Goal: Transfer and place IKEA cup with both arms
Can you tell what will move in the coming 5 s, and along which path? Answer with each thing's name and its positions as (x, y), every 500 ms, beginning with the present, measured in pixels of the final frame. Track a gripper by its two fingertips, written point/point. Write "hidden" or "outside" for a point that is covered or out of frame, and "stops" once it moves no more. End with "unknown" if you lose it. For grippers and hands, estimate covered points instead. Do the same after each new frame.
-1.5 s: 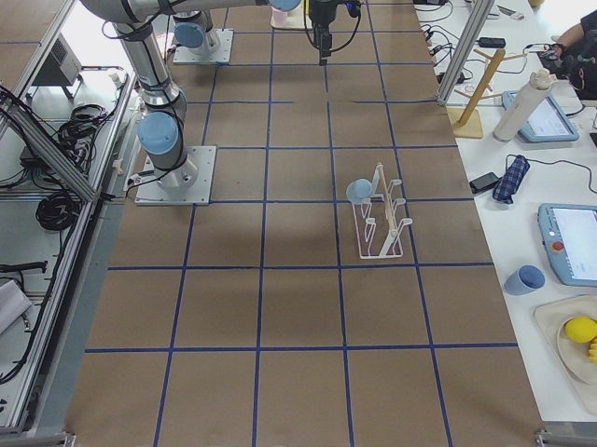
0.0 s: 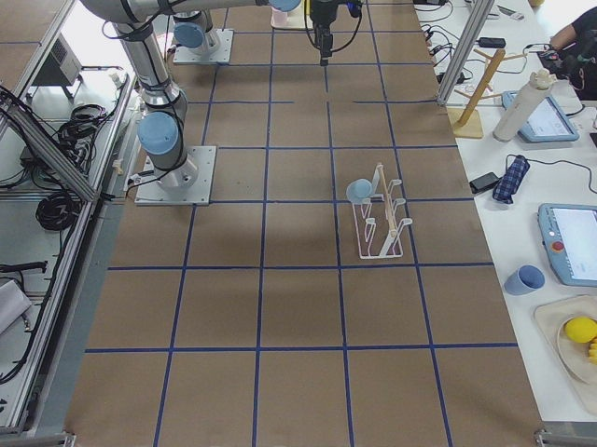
robot's right gripper: (319, 48)/(324, 66) (321, 56)/(327, 74) (338, 83)/(343, 102) (354, 117)/(364, 137) (361, 143)/(375, 164) (359, 145)/(372, 166) (362, 138)/(374, 158) (363, 157)/(379, 176) (360, 170)/(382, 185) (354, 176)/(379, 189) (350, 179)/(374, 192)

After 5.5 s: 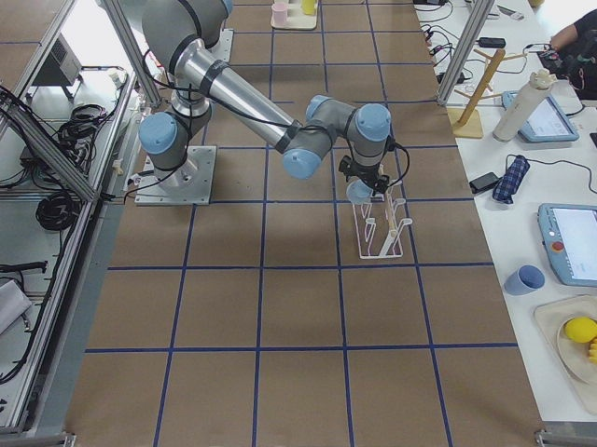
light blue cup: (359, 191) (359, 190) (359, 185) (358, 170) hidden hidden hidden hidden hidden hidden hidden
robot's left gripper: outside outside outside outside outside outside outside (312, 10)/outside (317, 27)/(328, 8) stops
robot's right gripper: (350, 181)/(374, 194) (350, 182)/(372, 194) (354, 183)/(371, 192) (352, 167)/(371, 176) (347, 135)/(366, 145) (344, 92)/(362, 103) (341, 52)/(358, 63) (333, 31)/(349, 42) (322, 17)/(338, 27) (319, 9)/(336, 19) (319, 9)/(335, 19)

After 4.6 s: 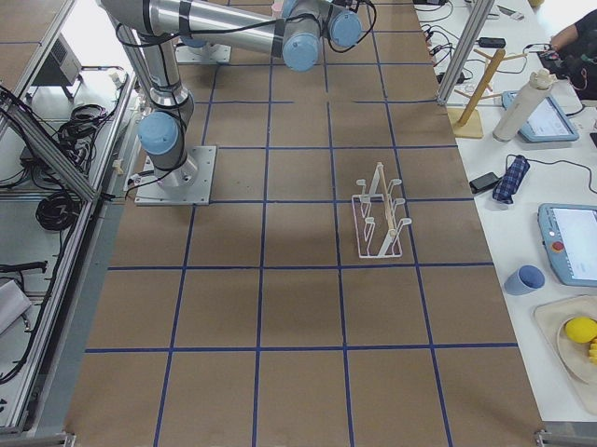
robot's left gripper: (318, 31)/(330, 11) (319, 29)/(329, 8) (321, 27)/(331, 7) (321, 28)/(328, 11) (323, 20)/(324, 17) (322, 15)/(323, 14) (321, 14)/(322, 13) (312, 20)/(313, 20) (308, 15)/(308, 15) (313, 8)/(313, 8) (313, 6)/(312, 6)
robot's right gripper: (319, 9)/(336, 19) (319, 9)/(335, 19) (319, 9)/(335, 19) (317, 8)/(333, 18) (318, 8)/(333, 18) (316, 4)/(337, 19) (315, 10)/(335, 28) (304, 32)/(323, 53) (303, 53)/(318, 75) (302, 54)/(312, 75) (315, 49)/(325, 67)

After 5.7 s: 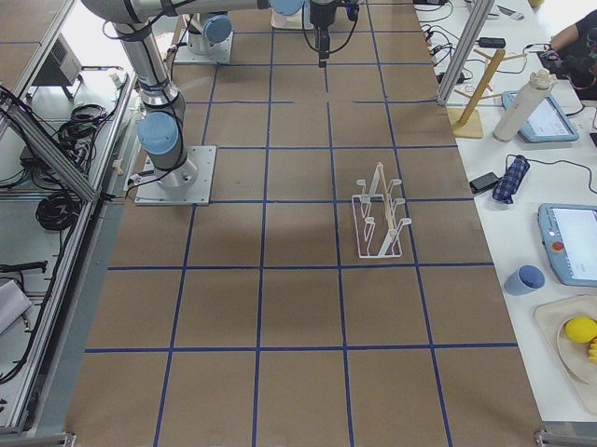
robot's left gripper: (313, 12)/(312, 13) (311, 15)/(310, 15) (313, 12)/(309, 16) outside/(314, 7) outside outside outside outside outside outside outside

